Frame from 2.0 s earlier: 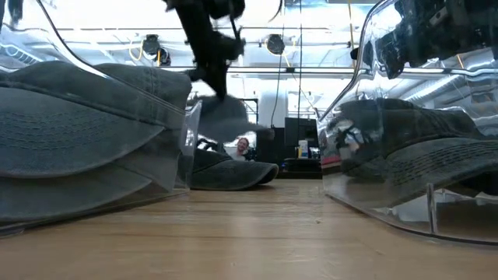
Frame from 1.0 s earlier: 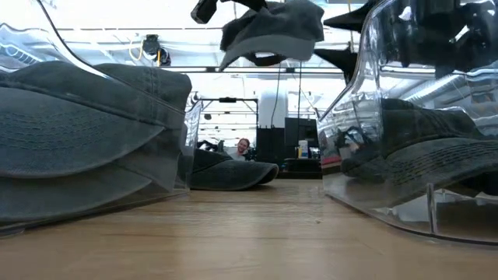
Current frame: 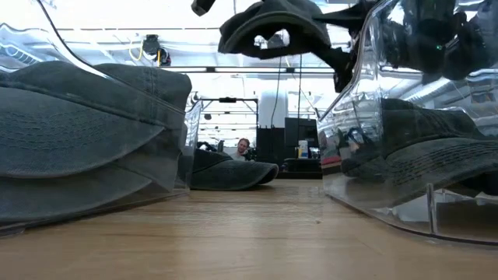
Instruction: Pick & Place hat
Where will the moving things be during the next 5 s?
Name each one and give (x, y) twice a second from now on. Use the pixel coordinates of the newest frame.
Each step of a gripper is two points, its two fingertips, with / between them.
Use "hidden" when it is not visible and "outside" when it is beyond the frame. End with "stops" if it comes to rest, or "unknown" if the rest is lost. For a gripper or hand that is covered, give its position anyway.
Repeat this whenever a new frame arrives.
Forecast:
gray baseball cap: (274, 27) (285, 26) (285, 22) (284, 9) (258, 2) hidden hidden hidden hidden (77, 13) (55, 37)
robot's left gripper: outside outside outside (231, 18)/outside (247, 0)/outside outside outside outside outside outside outside
robot's right gripper: (312, 19)/(305, 44) (314, 13)/(310, 23) (314, 12)/(314, 12) outside outside outside outside (307, 10)/(303, 37) outside/(310, 20) outside/(310, 16) outside/(309, 25)

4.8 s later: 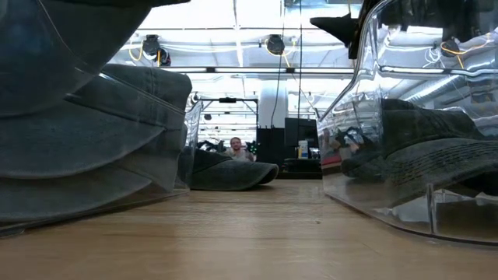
gray baseball cap: (62, 40) (45, 31) (105, 62) (95, 74) (89, 82) (89, 82) (87, 80) (83, 79) (82, 83) (87, 89) (87, 100)
clear plastic bin with gray caps: (82, 136) (82, 136) (90, 128) (82, 128) (78, 128) (77, 128) (77, 127) (75, 128) (72, 131) stops
robot's left gripper: outside outside outside (19, 22)/outside outside (31, 13)/outside (30, 27)/outside outside outside (13, 44)/(2, 9) outside

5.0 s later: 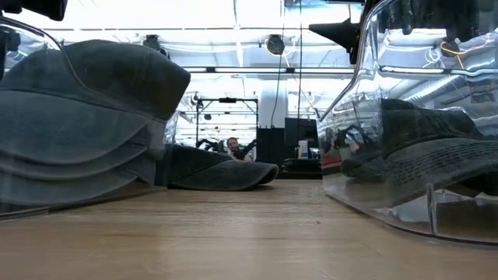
gray baseball cap: (87, 100) (87, 100) (87, 101) (87, 105) (88, 113) (88, 116) (83, 114) stops
robot's left gripper: outside (42, 21)/outside (24, 16)/outside (30, 24)/(29, 23) (29, 54)/(28, 53) (16, 67)/(15, 66) (64, 6)/(63, 5) (96, 64)/(100, 60) (102, 119)/(105, 118) (102, 138)/(102, 137) (86, 145)/(83, 143)
robot's right gripper: outside/(310, 27) outside/(310, 28) outside/(310, 28) (312, 2)/(310, 31) (312, 2)/(310, 31) (312, 2)/(310, 31) (311, 4)/(310, 33) outside/(312, 29) outside/(318, 27) outside/(324, 18) outside/(326, 21)

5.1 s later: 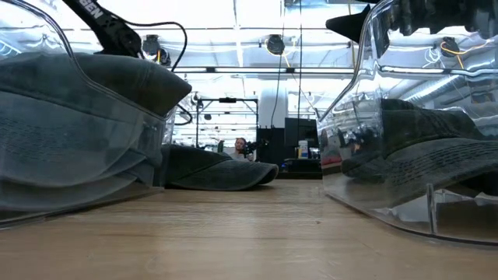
black baseball cap: hidden hidden (167, 90) (190, 55) (213, 20) (220, 6) stops
robot's left gripper: (79, 149)/(76, 147) (73, 139)/(72, 139) (135, 68)/(135, 68) (180, 13)/(180, 13) outside outside outside outside outside outside outside
robot's right gripper: outside/(326, 20) outside/(325, 16) outside/(322, 23) (310, 17)/(311, 48) (283, 18)/(279, 53) outside/(275, 20) outside/(275, 19) outside/(278, 7) outside/(277, 17) outside outside

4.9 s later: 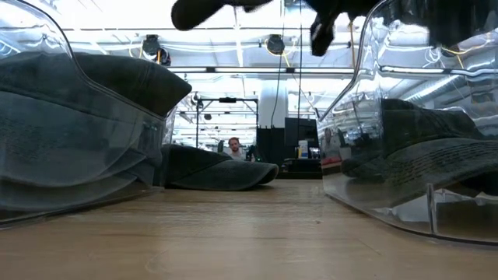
black baseball cap: (218, 5) hidden hidden (412, 88) (412, 109) (416, 107) (416, 116) (416, 121) (416, 123) (402, 131) (381, 139)
clear plastic bin with black caps: (419, 126) (419, 126) (413, 126) (410, 127) (416, 131) (416, 131) (416, 131) (416, 131) (417, 131) (410, 131) (399, 131)
robot's right gripper: outside outside outside outside outside outside outside outside outside (470, 103)/(470, 103) (429, 111)/(429, 111)

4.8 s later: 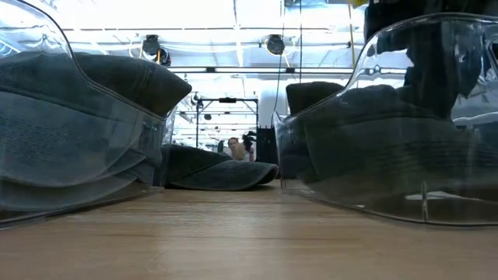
dark gray baseball cap: (214, 168) (214, 168) (214, 168) (214, 168) (213, 170) (213, 172) (209, 128) (204, 74) (212, 48) (220, 26) (230, 17)
robot's left gripper: outside outside outside (181, 41)/(176, 29) (192, 133)/(185, 130) (198, 170)/(187, 166) (196, 145)/(195, 145) (208, 53)/(208, 53) (219, 6)/(218, 7) outside outside
robot's right gripper: (429, 124)/(429, 124) (392, 9)/(392, 9) outside outside outside outside/(314, 6) outside/(308, 5) (287, 24)/(290, 49) (268, 4)/(270, 32) outside/(251, 21) outside

